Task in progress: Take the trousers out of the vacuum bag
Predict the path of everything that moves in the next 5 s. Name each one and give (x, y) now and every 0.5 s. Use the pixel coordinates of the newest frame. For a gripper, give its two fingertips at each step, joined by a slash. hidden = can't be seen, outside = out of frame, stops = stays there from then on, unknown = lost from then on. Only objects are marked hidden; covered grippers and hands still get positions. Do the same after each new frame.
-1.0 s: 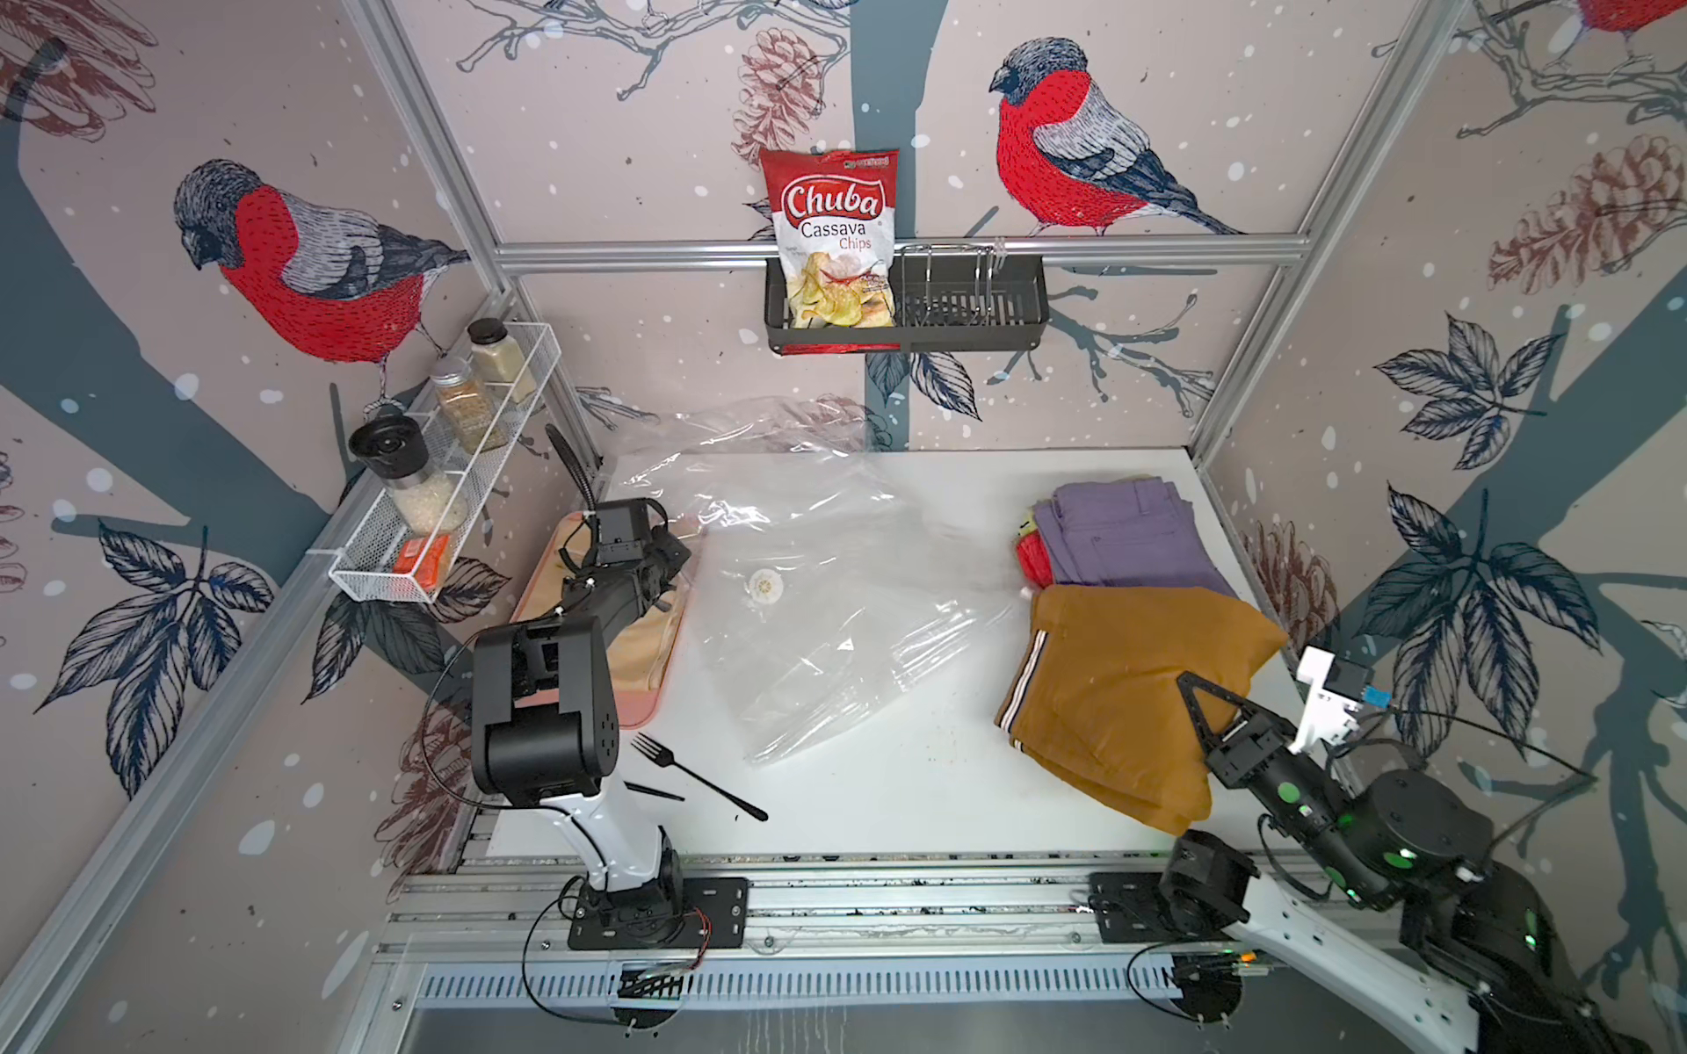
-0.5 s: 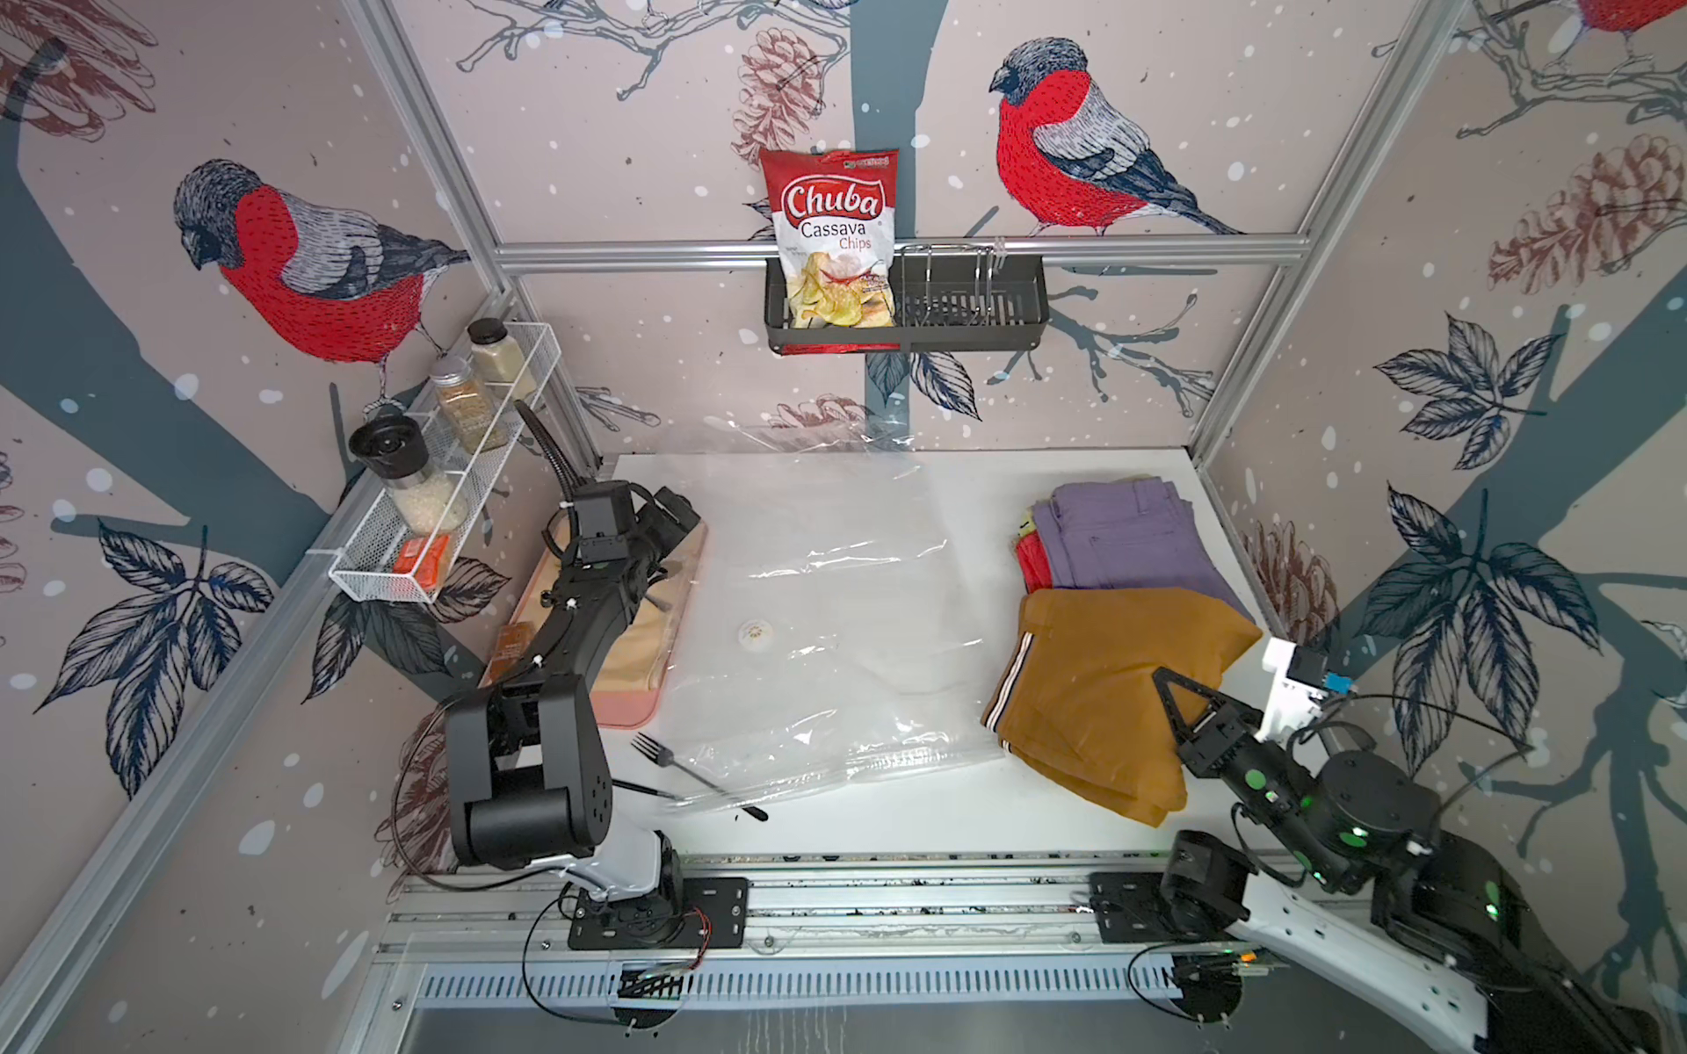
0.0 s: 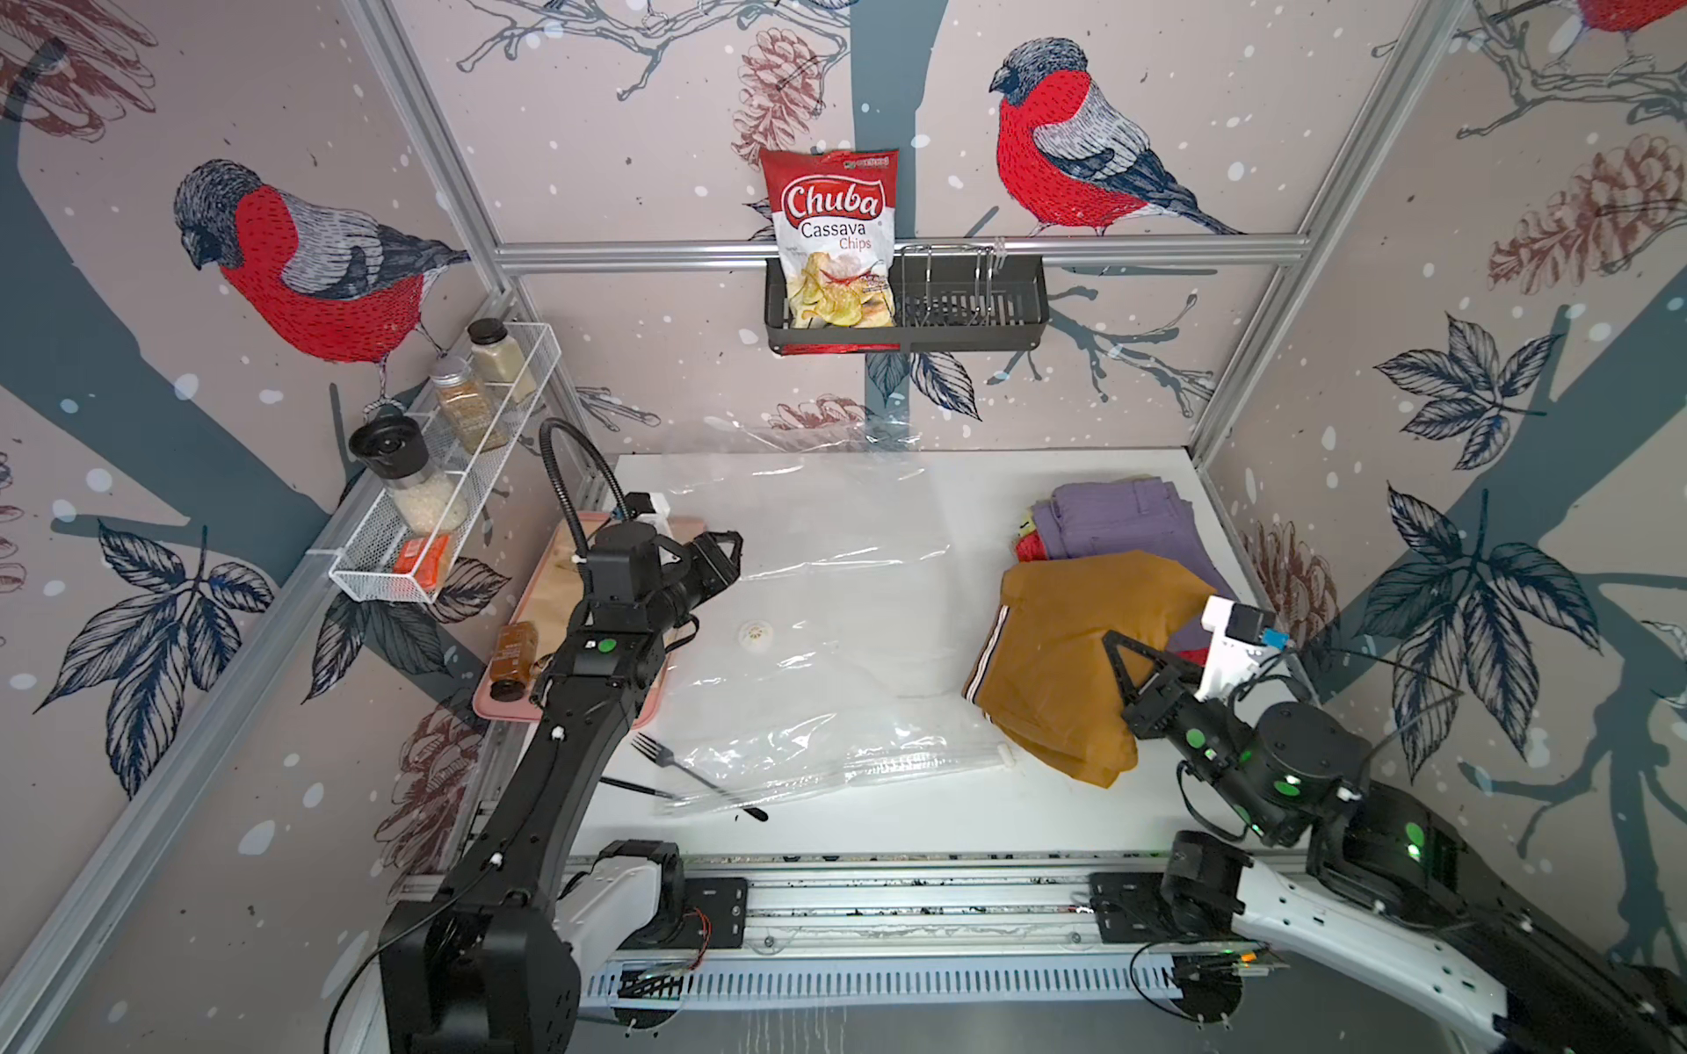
mustard brown trousers: (1086, 653) (1062, 553) (1080, 529) (1098, 505) (1114, 501) (1135, 486) (1153, 469) (1152, 475) (1136, 516) (1120, 540) (1120, 543)
robot's left gripper: (714, 552)/(738, 537) (857, 650)/(859, 651) (1007, 642)/(1008, 642) (1065, 635)/(1066, 635) (1075, 580)/(1075, 579) (1081, 512)/(1081, 512) (1103, 470)/(1104, 470) (1091, 469)/(1091, 469) (1052, 488)/(1053, 487) (995, 489)/(995, 488) (969, 487)/(971, 486)
robot's right gripper: (1106, 635)/(1112, 636) (1073, 529)/(1078, 531) (1088, 491)/(1091, 493) (1127, 474)/(1129, 476) (1159, 492)/(1161, 495) (1185, 480)/(1188, 484) (1216, 463)/(1219, 467) (1204, 476)/(1205, 479) (1182, 533)/(1183, 536) (1158, 574)/(1160, 578) (1165, 590)/(1186, 622)

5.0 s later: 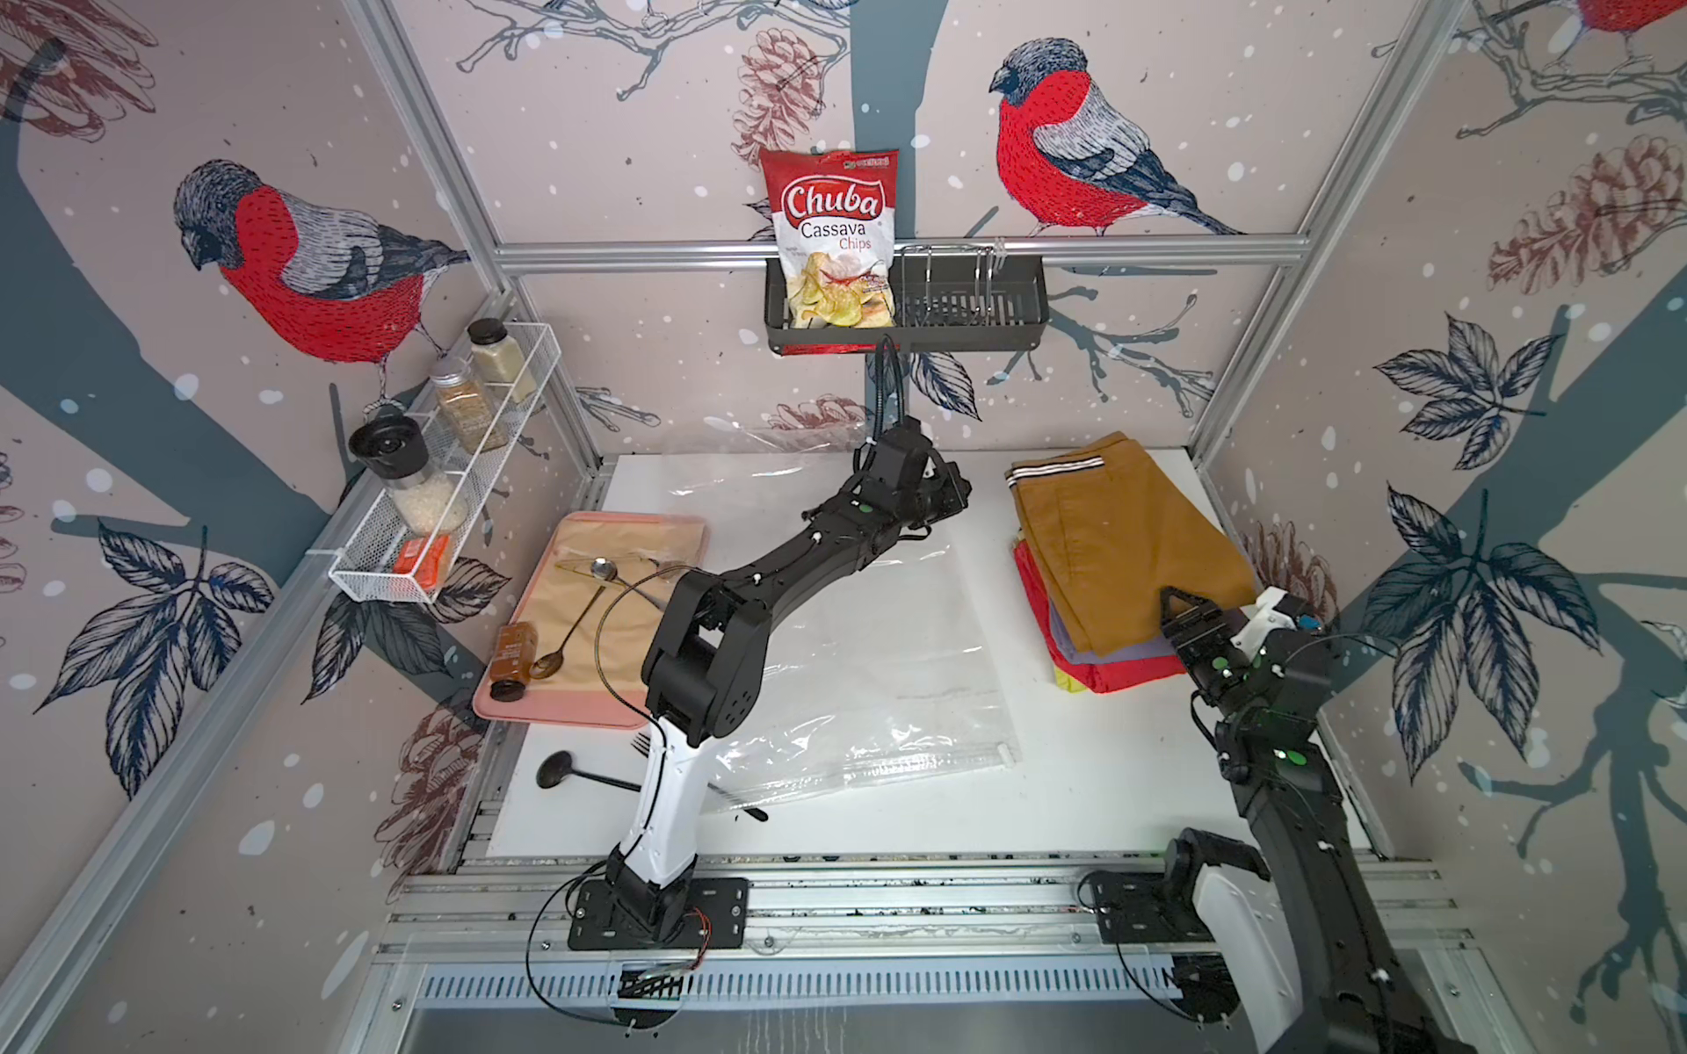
mustard brown trousers: (1120, 543) (1120, 543) (1120, 543) (1120, 543) (1120, 543) (1120, 543) (1120, 543) (1120, 543) (1119, 538) (1111, 514) (1107, 506)
folded purple garment: (1133, 574) (1133, 574) (1133, 574) (1133, 574) (1133, 574) (1133, 574) (1133, 574) (1133, 574) (1132, 570) (1126, 544) (1120, 533)
folded red garment: (1120, 598) (1120, 598) (1120, 598) (1120, 598) (1120, 598) (1120, 598) (1120, 598) (1120, 598) (1119, 594) (1110, 570) (1104, 559)
robot's left gripper: (969, 487)/(971, 486) (1046, 476)/(1048, 475) (1071, 488)/(1072, 488) (1076, 490)/(1079, 489) (1040, 432)/(1079, 428) (841, 490)/(903, 498) (719, 571)/(788, 569) (722, 573)/(789, 568) (725, 588)/(791, 583) (719, 590)/(785, 584) (697, 589)/(762, 578)
robot's right gripper: (1165, 590)/(1186, 622) (1231, 572)/(1274, 622) (1185, 541)/(1226, 575) (1195, 561)/(1231, 603) (1182, 507)/(1235, 534) (1160, 564)/(1229, 589) (1183, 605)/(1254, 629) (1170, 621)/(1206, 670) (1146, 625)/(1163, 672) (1133, 575)/(1150, 617) (1136, 557)/(1177, 588)

